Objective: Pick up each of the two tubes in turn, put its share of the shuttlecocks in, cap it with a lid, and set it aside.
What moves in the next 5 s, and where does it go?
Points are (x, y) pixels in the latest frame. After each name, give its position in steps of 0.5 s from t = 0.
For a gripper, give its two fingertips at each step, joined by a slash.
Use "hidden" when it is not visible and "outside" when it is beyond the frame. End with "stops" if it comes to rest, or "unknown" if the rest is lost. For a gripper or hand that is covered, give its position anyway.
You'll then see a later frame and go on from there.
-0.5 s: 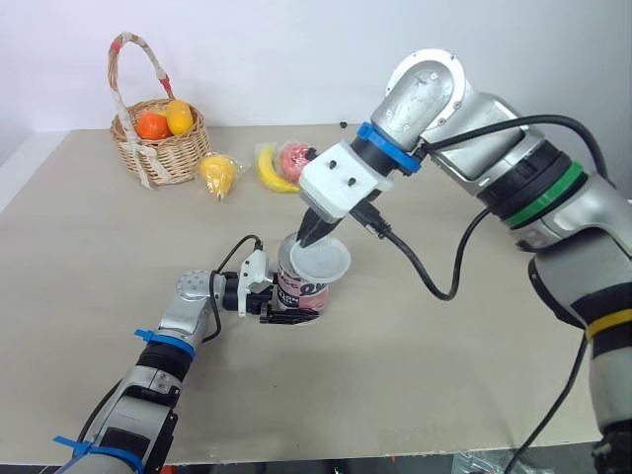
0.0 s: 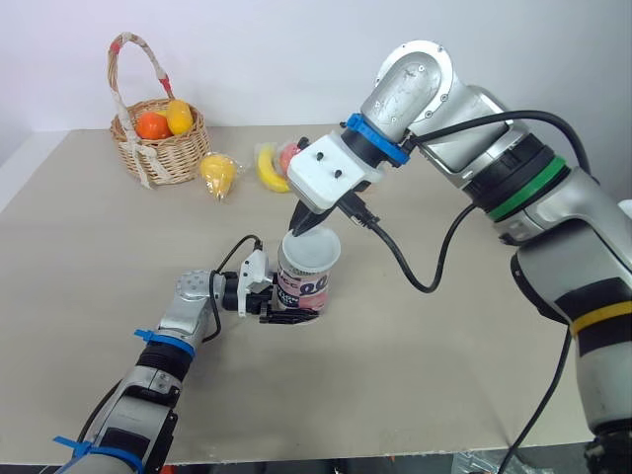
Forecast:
white round lid: (311, 247) (311, 250) (310, 253) (308, 253) (306, 252) (303, 251) (302, 252) (300, 253) (295, 254) (290, 255) (290, 255)
left gripper: (317, 278)/(320, 315) (318, 279)/(321, 315) (319, 279)/(322, 316) (318, 279)/(321, 316) (317, 278)/(319, 315) (315, 277)/(318, 314) (314, 277)/(317, 314) (313, 277)/(316, 314) (311, 279)/(313, 316) (308, 281)/(310, 318) (271, 283)/(272, 323)
right gripper: (290, 230)/(294, 236) (290, 233)/(294, 239) (290, 236)/(294, 242) (293, 232)/(299, 240) (300, 224)/(306, 236) (307, 216)/(313, 232) (298, 234)/(303, 244) (288, 252)/(292, 257) (324, 244)/(326, 250) (359, 237)/(359, 243) (344, 261)/(339, 285)

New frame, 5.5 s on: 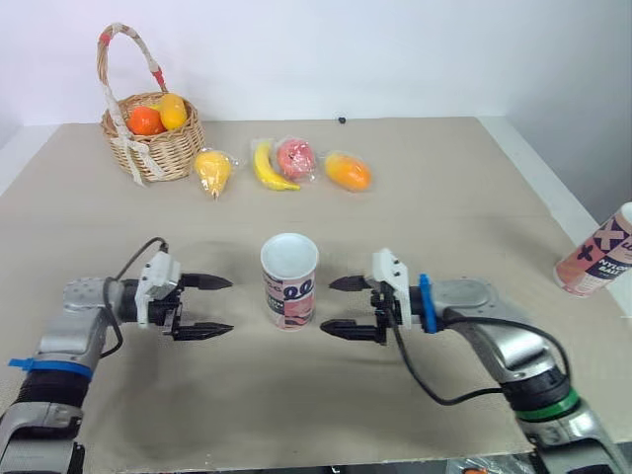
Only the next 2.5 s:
white round lid: (289, 255) (285, 255) (278, 257) (453, 197) (542, 192) (554, 194)
pink shuttlecock tube: (289, 283) (286, 284) (280, 284) (435, 231) (513, 226) (522, 228)
left gripper: (233, 284)/(234, 328) (232, 299)/(233, 349) (234, 301)/(238, 351) (274, 255)/(287, 290) (304, 235)/(322, 268) (326, 217)/(343, 256)
right gripper: (328, 285)/(319, 327) (293, 280)/(281, 323) (276, 281)/(267, 316) (427, 228)/(400, 250) (505, 222)/(472, 235) (507, 233)/(471, 247)

